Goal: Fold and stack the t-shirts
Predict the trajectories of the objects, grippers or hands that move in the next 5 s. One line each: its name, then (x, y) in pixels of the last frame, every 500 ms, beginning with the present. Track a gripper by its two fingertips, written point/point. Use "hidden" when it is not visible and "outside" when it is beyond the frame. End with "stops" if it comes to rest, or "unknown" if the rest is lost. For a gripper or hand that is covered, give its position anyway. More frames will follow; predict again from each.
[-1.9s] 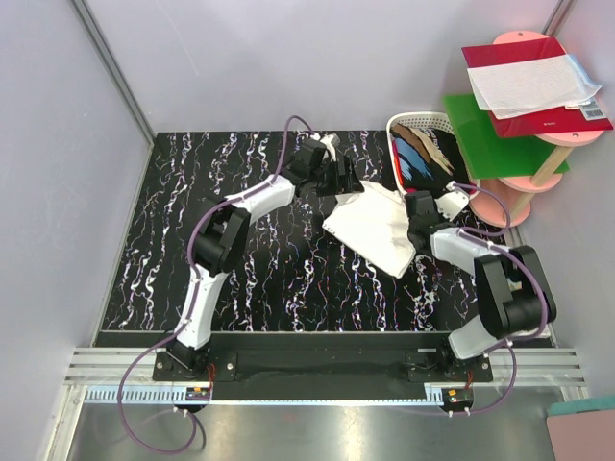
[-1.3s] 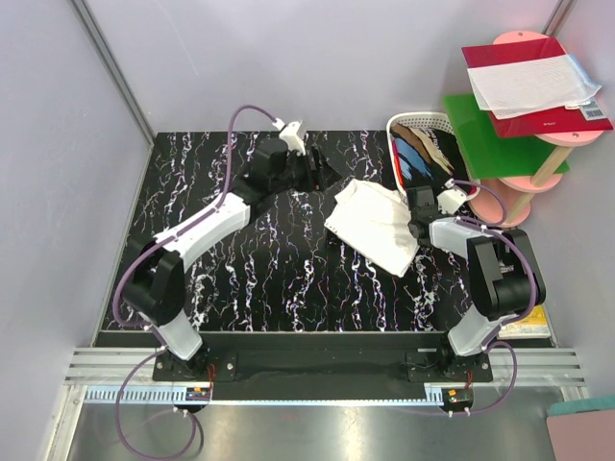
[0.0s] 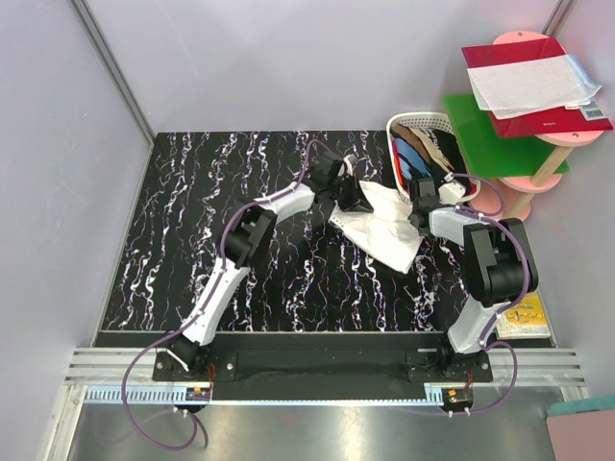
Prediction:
folded white t-shirt: (380, 225) (378, 226) (377, 226) (376, 226) (375, 226) (375, 226) (375, 227) (368, 227) (368, 227) (366, 227) (349, 227)
robot's left gripper: (372, 209)/(372, 209) (361, 199)/(361, 199) (354, 258)/(354, 258) (354, 255)/(354, 255) (365, 239)/(365, 239) (363, 235)/(363, 235) (368, 207)/(368, 207) (355, 213)/(359, 209) (360, 211)/(360, 211) (366, 232)/(366, 232) (346, 231)/(346, 231)
robot's right gripper: (424, 222)/(424, 222) (423, 221)/(423, 221) (422, 221)/(422, 221) (422, 220)/(422, 220) (422, 220)/(422, 220) (421, 220)/(421, 220) (421, 219)/(421, 219) (405, 217)/(431, 231) (423, 204)/(432, 209) (424, 216)/(424, 216) (423, 218)/(423, 218)

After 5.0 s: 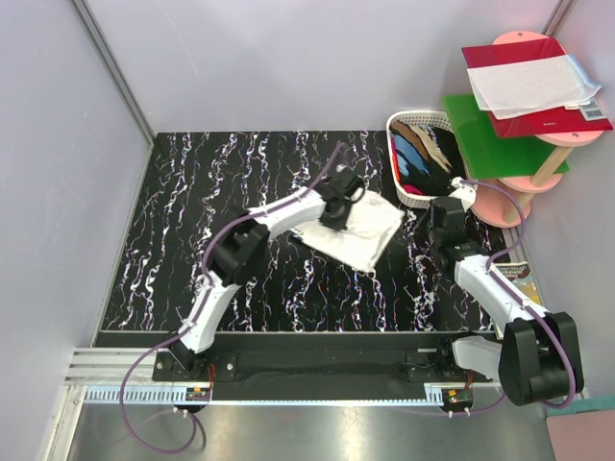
folded white t-shirt: (348, 227) (297, 221) (282, 234) (277, 234) (259, 235) (230, 240) (222, 242) (222, 242) (210, 244) (190, 242) (185, 241)
robot's left gripper: (336, 229)/(336, 229) (285, 228)/(285, 228) (291, 235)/(291, 235) (336, 232)/(336, 232) (314, 228)/(314, 228) (269, 227)/(269, 227) (280, 248)/(280, 248) (288, 246)/(288, 246) (254, 255)/(254, 255) (211, 256)/(211, 256) (213, 247)/(213, 247)
robot's right gripper: (422, 219)/(422, 219) (417, 223)/(417, 223) (414, 223)/(414, 223) (412, 225)/(412, 225) (412, 224)/(412, 224) (411, 224)/(411, 224) (408, 225)/(408, 225) (406, 225)/(406, 225) (403, 226)/(403, 226) (397, 226)/(397, 226) (396, 226)/(396, 226)

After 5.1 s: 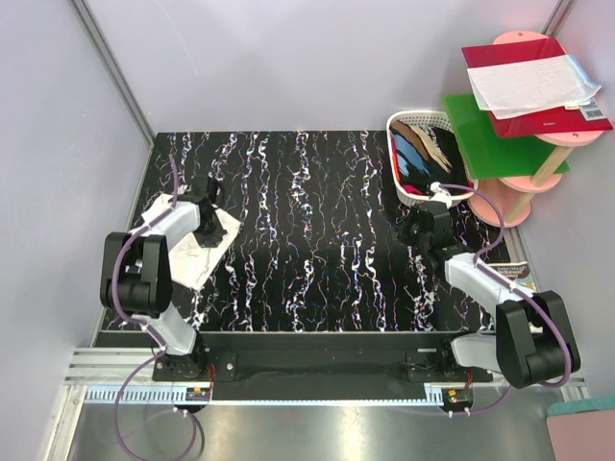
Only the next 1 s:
folded white t-shirt: (185, 241) (184, 232) (168, 230)
robot's left gripper: (215, 245)/(215, 245) (220, 228)/(220, 228) (202, 224)/(202, 224)

